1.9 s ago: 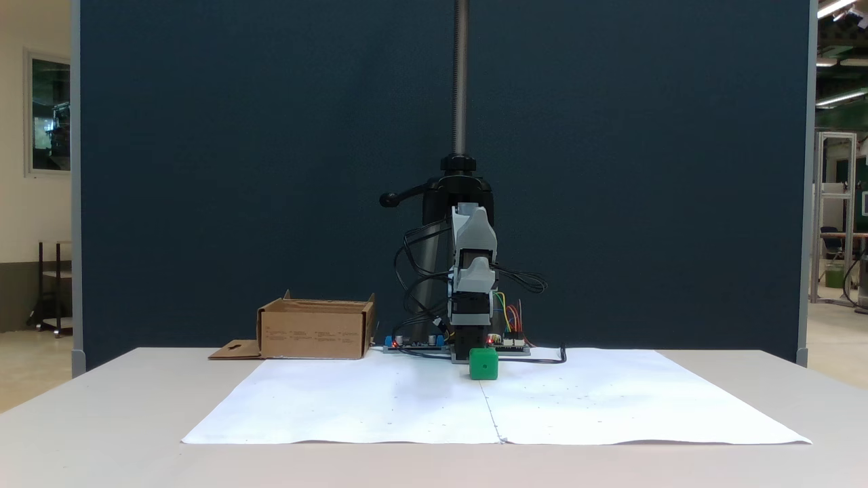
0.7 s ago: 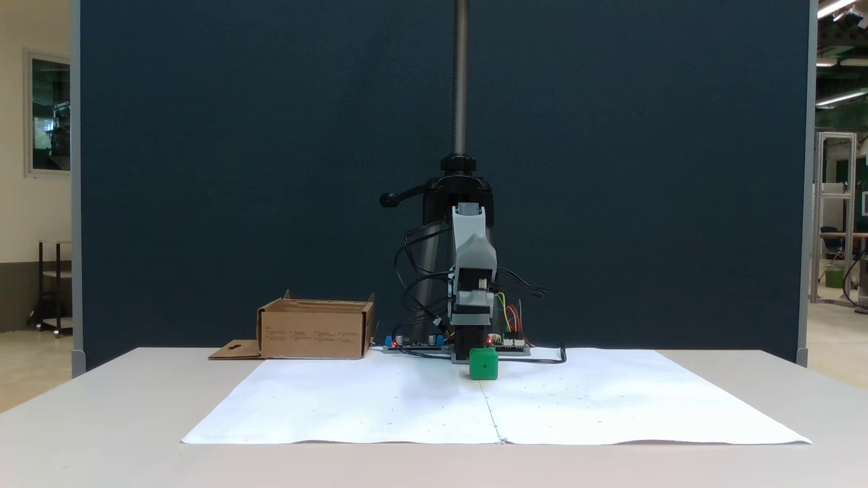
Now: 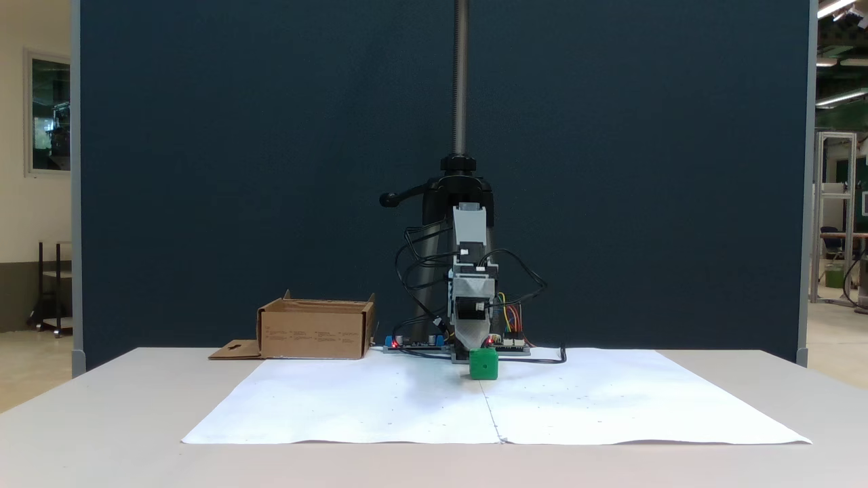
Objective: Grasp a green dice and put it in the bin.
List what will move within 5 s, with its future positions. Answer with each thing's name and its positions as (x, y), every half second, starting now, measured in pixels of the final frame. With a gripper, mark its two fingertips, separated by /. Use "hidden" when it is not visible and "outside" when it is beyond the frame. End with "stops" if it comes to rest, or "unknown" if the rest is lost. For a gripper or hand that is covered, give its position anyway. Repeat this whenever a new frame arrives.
gripper: (480, 292)/(480, 332) (477, 299)/(479, 326) (470, 289)/(481, 307) (479, 301)/(486, 308) (484, 306)/(486, 310) (484, 321)/(481, 321) (481, 333)/(479, 329) (481, 347)/(480, 343) (483, 349)/(481, 345) (483, 358)/(481, 353) (480, 363)/(481, 359)

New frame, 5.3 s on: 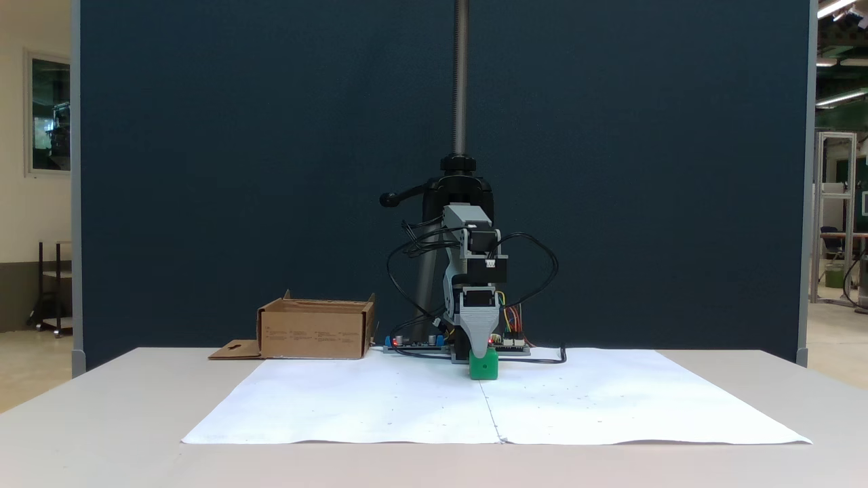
green dice: (484, 363) (484, 363) (484, 363) (484, 363) (484, 363) (484, 363) (484, 363) (483, 363) (453, 338) (382, 283) (312, 262)
gripper: (486, 364)/(485, 360) (490, 365)/(488, 362) (492, 377)/(488, 370) (492, 380)/(489, 374) (489, 381)/(487, 375) (488, 382)/(486, 375) (487, 384)/(486, 378) (486, 383)/(486, 380) (461, 366)/(468, 371) (358, 268)/(372, 286) (286, 262)/(297, 277)

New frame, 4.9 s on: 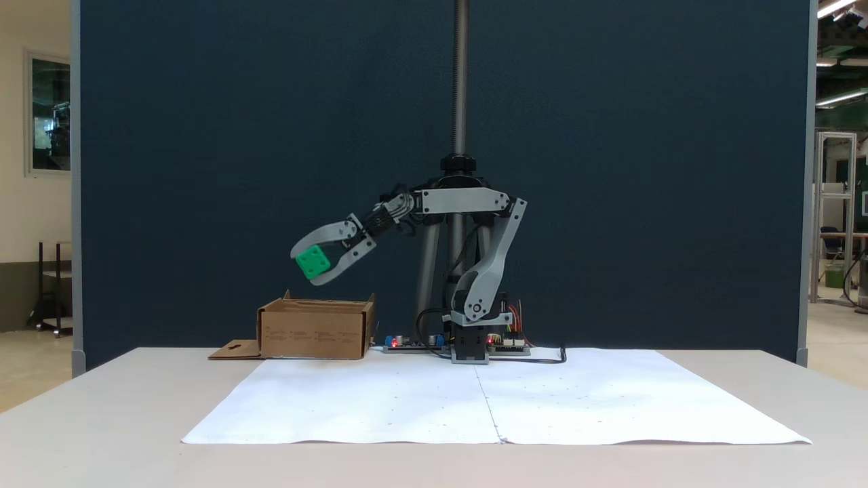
gripper: (286, 264)/(299, 279) (294, 278)/(306, 291) (296, 309)/(318, 323) (294, 291)/(319, 309) (293, 195)/(310, 231) (414, 183)/(425, 229) (488, 243)/(489, 285) (483, 292)/(485, 332) (481, 286)/(483, 329) (476, 240)/(479, 285) (477, 238)/(480, 283)

